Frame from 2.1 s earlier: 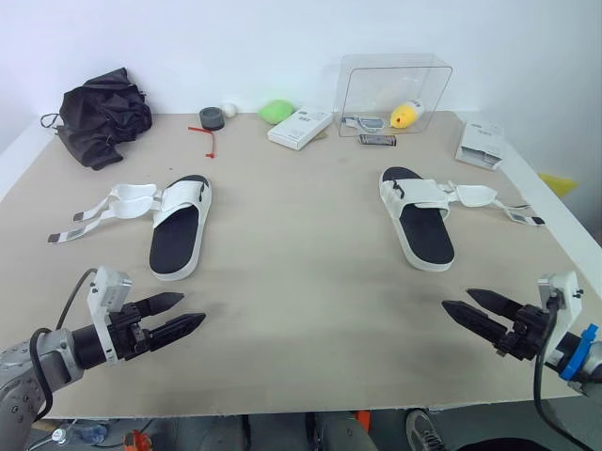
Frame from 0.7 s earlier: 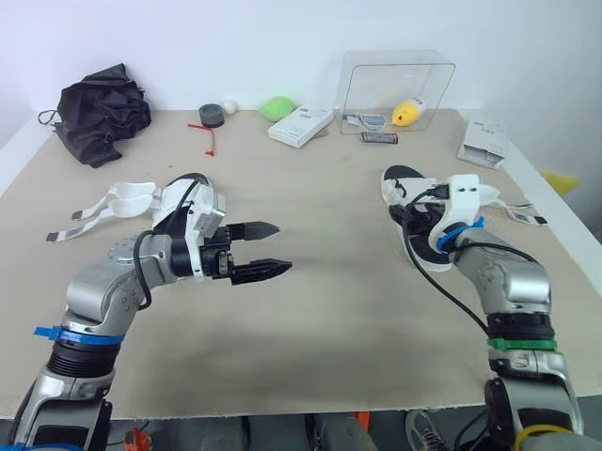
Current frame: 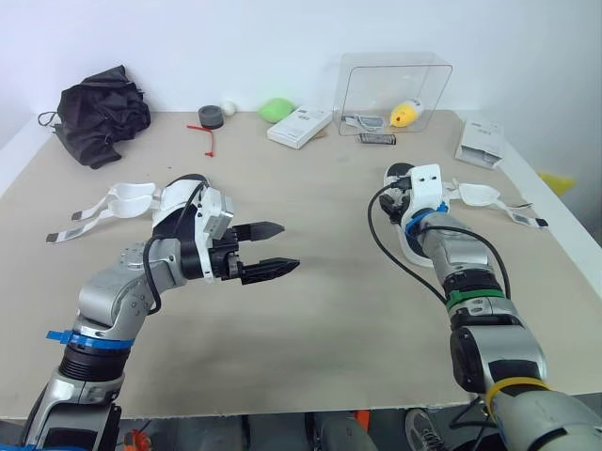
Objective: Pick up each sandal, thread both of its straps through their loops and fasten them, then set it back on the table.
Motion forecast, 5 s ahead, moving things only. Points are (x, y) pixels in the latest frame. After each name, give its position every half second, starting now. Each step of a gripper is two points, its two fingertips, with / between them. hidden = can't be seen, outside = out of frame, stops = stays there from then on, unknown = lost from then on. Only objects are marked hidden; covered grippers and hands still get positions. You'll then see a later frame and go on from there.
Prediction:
white and black sandal: (423, 212) (407, 215) (342, 264) (324, 280) (325, 278) (325, 278) (325, 279) stops
left gripper: (285, 228)/(300, 262) (276, 227)/(289, 261) (244, 213)/(260, 245) (235, 226)/(251, 259) (244, 251)/(257, 283) (262, 277)/(267, 287) (269, 286)/(273, 290) (275, 289)/(277, 294) stops
right gripper: (394, 194)/(381, 198) (384, 206)/(372, 210) (333, 278)/(323, 288) (322, 301)/(312, 315) (322, 299)/(312, 312) (321, 299)/(311, 312) (325, 297)/(313, 317) (330, 294)/(315, 324) (348, 247)/(332, 268) (365, 199)/(348, 211) (320, 233)/(324, 237)

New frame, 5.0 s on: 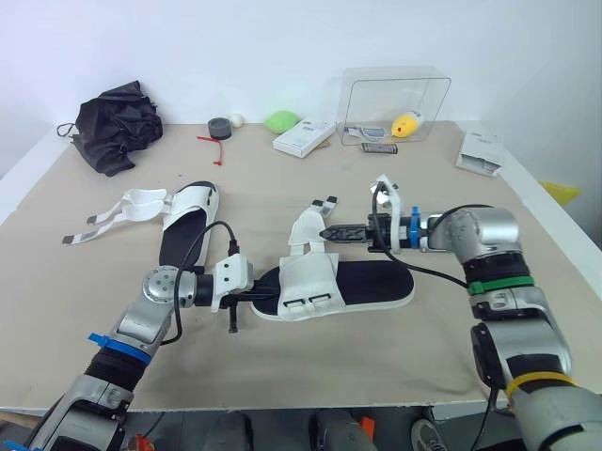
white and black sandal: (328, 282) (328, 282) (328, 282) (328, 282) (329, 283) (331, 286) (331, 288) (332, 289) (336, 291) stops
right gripper: (320, 233)/(324, 237) (295, 208)/(302, 215) (293, 199)/(299, 206) (299, 195)/(303, 200) (298, 205)/(300, 208) (297, 239)/(299, 242) (311, 268)/(317, 277) (331, 272)/(340, 295) (367, 272)/(371, 311) (350, 306)/(339, 339) (348, 306)/(336, 334)

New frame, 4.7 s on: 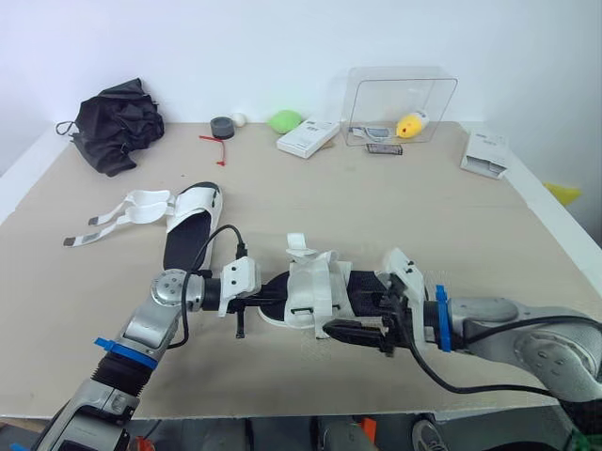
right gripper: (344, 305)/(323, 328) (350, 306)/(344, 338) (335, 314)/(325, 344) (320, 321)/(307, 350) (323, 315)/(318, 325) (320, 267)/(320, 270) (320, 286)/(320, 288) (325, 296)/(324, 299) (329, 306)/(328, 310) (323, 308)/(321, 312) (348, 301)/(351, 319)

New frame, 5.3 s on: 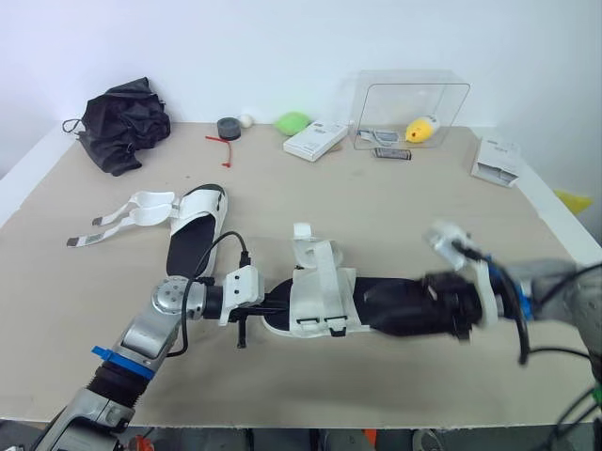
right gripper: (363, 297)/(369, 323) (345, 325)/(332, 355) (334, 318)/(319, 345) (333, 333)/(324, 349) (332, 347)/(328, 353) (339, 351)/(337, 355) (328, 290)/(327, 293) (321, 260)/(320, 263) (311, 240)/(310, 243) (309, 245)/(311, 249) (334, 235)/(336, 239)

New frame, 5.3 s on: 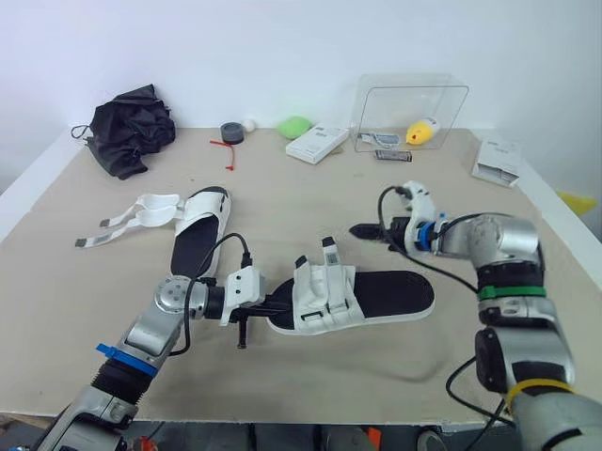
right gripper: (349, 229)/(352, 233) (325, 222)/(313, 228) (303, 250)/(294, 258) (295, 262)/(292, 266) (294, 239)/(294, 243) (295, 184)/(295, 189) (297, 168)/(297, 174) (303, 289)/(304, 301) (335, 305)/(349, 355) (334, 290)/(338, 336) (321, 292)/(314, 328)

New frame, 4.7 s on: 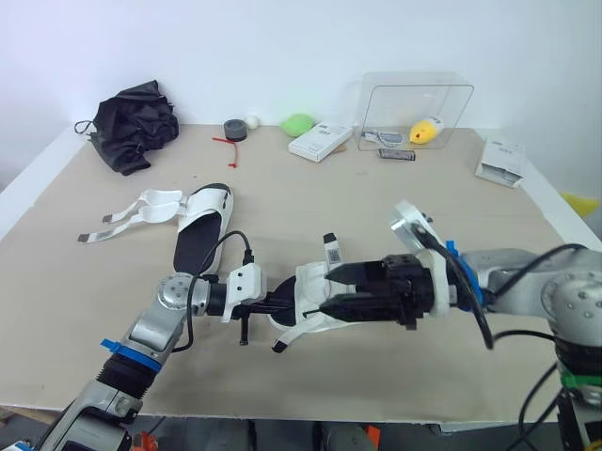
right gripper: (325, 276)/(319, 308) (318, 303)/(310, 342) (326, 304)/(342, 355) (321, 303)/(341, 353) (356, 333)/(378, 387) (355, 335)/(357, 381) (344, 340)/(344, 363) (333, 339)/(331, 344) (321, 319)/(321, 323) (309, 299)/(310, 302) (299, 283)/(302, 286)

